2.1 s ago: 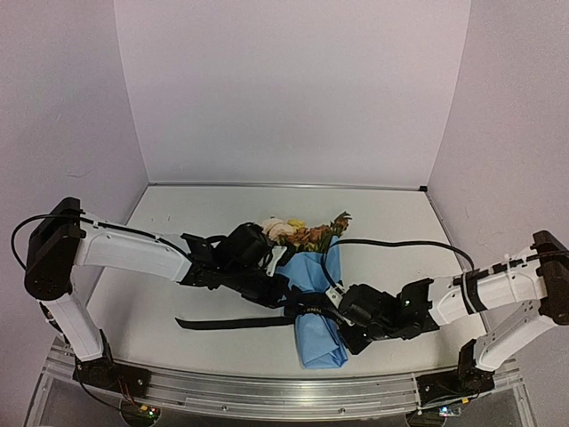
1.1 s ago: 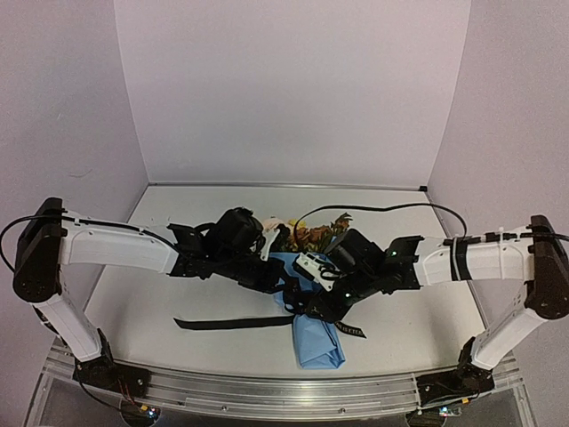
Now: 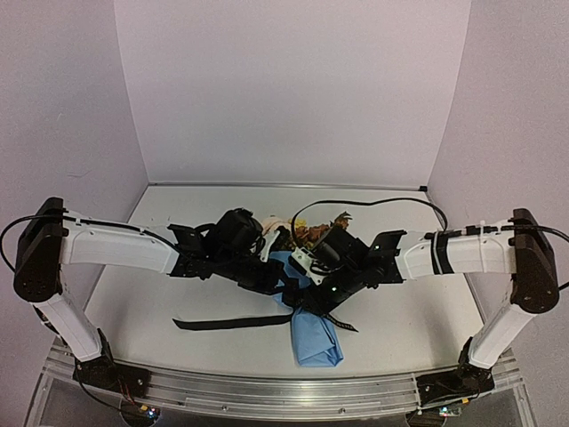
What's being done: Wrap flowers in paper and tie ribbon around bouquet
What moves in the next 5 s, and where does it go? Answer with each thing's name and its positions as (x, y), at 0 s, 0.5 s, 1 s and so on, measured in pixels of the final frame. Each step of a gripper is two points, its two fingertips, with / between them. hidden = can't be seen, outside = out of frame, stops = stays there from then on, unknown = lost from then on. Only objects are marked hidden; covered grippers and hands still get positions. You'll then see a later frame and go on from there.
black lettered ribbon: (275, 314) (281, 314) (287, 314) (290, 315) (288, 316) (287, 317) (285, 317) (284, 317) stops
left gripper: (293, 282)/(285, 290) (278, 293)/(273, 299) (263, 305)/(260, 309) (251, 312)/(248, 315) (249, 306)/(244, 313) (260, 287)/(256, 294) (279, 282)/(275, 288) (298, 289)/(292, 295) (306, 293)/(297, 299) (305, 294)/(291, 300) (303, 290)/(291, 297)
right gripper: (294, 301)/(300, 307) (315, 305)/(319, 311) (337, 310)/(340, 315) (345, 314)/(348, 319) (342, 322)/(344, 327) (330, 329)/(332, 335) (324, 327)/(326, 332) (324, 319)/(326, 325) (321, 314)/(324, 319) (316, 309)/(318, 314) (306, 306)/(309, 311)

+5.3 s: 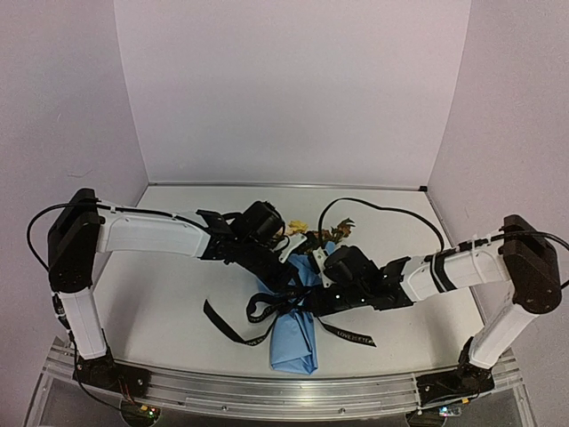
flower bouquet in blue paper: (293, 286) (292, 286) (285, 285) (278, 284) (275, 283) (273, 283) stops
black lettered ribbon: (279, 315) (276, 314) (269, 314) (262, 313) (259, 310) stops
left gripper: (302, 287)/(291, 294) (301, 281)/(296, 286) (297, 289)/(291, 294) (293, 298)/(287, 303) (286, 286)/(281, 292) (277, 268)/(273, 273) (270, 277)/(266, 282) (273, 288)/(268, 293) stops
right gripper: (300, 304)/(302, 310) (297, 300)/(300, 305) (291, 297)/(293, 303) (285, 294)/(287, 300) (282, 291)/(284, 297) (277, 287)/(279, 294) (276, 287)/(278, 293) (274, 286)/(276, 293) (272, 287)/(274, 293) (272, 287)/(274, 294) (278, 286)/(280, 292)

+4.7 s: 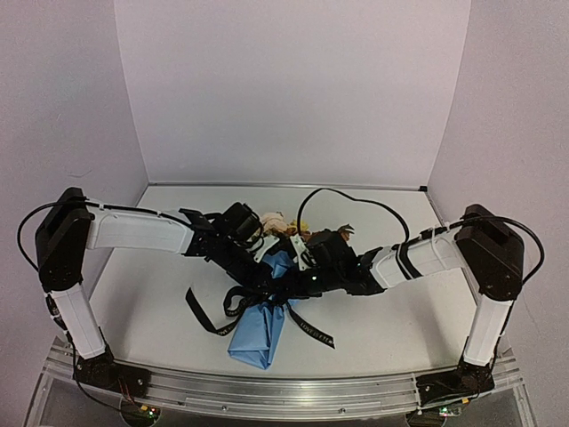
left gripper: (275, 293)/(269, 297) (275, 288)/(269, 294) (277, 285)/(270, 294) (279, 281)/(271, 294) (281, 278)/(271, 294) (281, 280)/(270, 296) (280, 282)/(269, 298) (280, 285)/(269, 300) (275, 293)/(267, 302) (271, 300)/(266, 305) (272, 305)/(267, 309)
right gripper: (272, 287)/(274, 294) (283, 285)/(284, 291) (282, 284)/(284, 290) (281, 283)/(283, 289) (280, 282)/(283, 288) (280, 284)/(283, 289) (279, 285)/(283, 291) (279, 286)/(283, 292) (276, 289)/(280, 294) (275, 293)/(279, 299) (277, 301)/(280, 306)

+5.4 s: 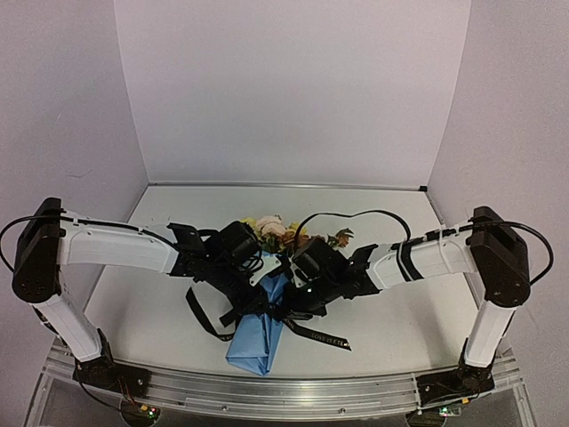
flower bouquet in blue paper: (269, 287) (269, 287) (269, 287) (269, 287) (269, 287) (272, 284) (278, 280) stops
black lettered ribbon: (260, 316) (260, 316) (260, 316) (260, 314) (259, 313) (260, 308) (263, 302) stops
left gripper: (273, 309)/(268, 312) (275, 311)/(270, 314) (278, 313)/(273, 316) (278, 306)/(271, 310) (277, 296)/(269, 300) (269, 282)/(265, 285) (262, 281)/(258, 284) (265, 280)/(260, 284) (269, 279)/(264, 283) (274, 277)/(269, 281) (276, 277)/(272, 281)
right gripper: (278, 308)/(282, 313) (279, 309)/(283, 315) (280, 311)/(283, 316) (285, 312)/(288, 317) (291, 311)/(294, 316) (303, 302)/(306, 306) (312, 288)/(315, 293) (311, 283)/(315, 288) (304, 278)/(313, 288) (291, 277)/(303, 289) (282, 280)/(293, 292)

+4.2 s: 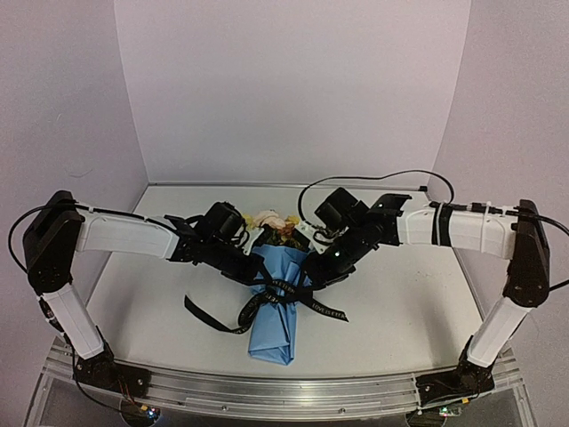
left gripper: (271, 278)/(266, 283) (276, 277)/(271, 280) (276, 278)/(272, 281) (276, 277)/(272, 281) (273, 275)/(269, 279) (263, 274)/(259, 279) (255, 306)/(250, 311) (271, 304)/(265, 310) (289, 300)/(282, 306) (296, 294)/(289, 302) (286, 286)/(280, 295)
right gripper: (300, 275)/(311, 288) (284, 279)/(295, 290) (280, 281)/(291, 294) (278, 281)/(288, 294) (281, 279)/(288, 288) (287, 274)/(291, 279) (287, 273)/(291, 278) (287, 269)/(290, 275) (287, 264)/(290, 270) (285, 262)/(289, 268) (280, 263)/(285, 270)

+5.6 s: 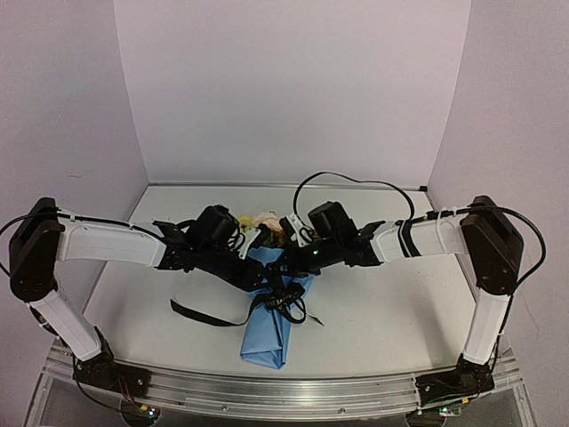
left gripper: (274, 277)/(269, 286) (272, 278)/(268, 286) (271, 280)/(267, 285) (270, 280)/(267, 285) (268, 284)/(264, 288) (264, 288)/(260, 292) (264, 285)/(260, 289) (264, 281)/(260, 285) (270, 273)/(265, 279) (275, 259)/(270, 266) (279, 247)/(275, 254)
right gripper: (273, 265)/(280, 272) (283, 270)/(289, 276) (294, 274)/(298, 280) (299, 301)/(304, 311) (306, 307)/(310, 315) (313, 308)/(317, 312) (309, 302)/(315, 309) (304, 295)/(312, 306) stops

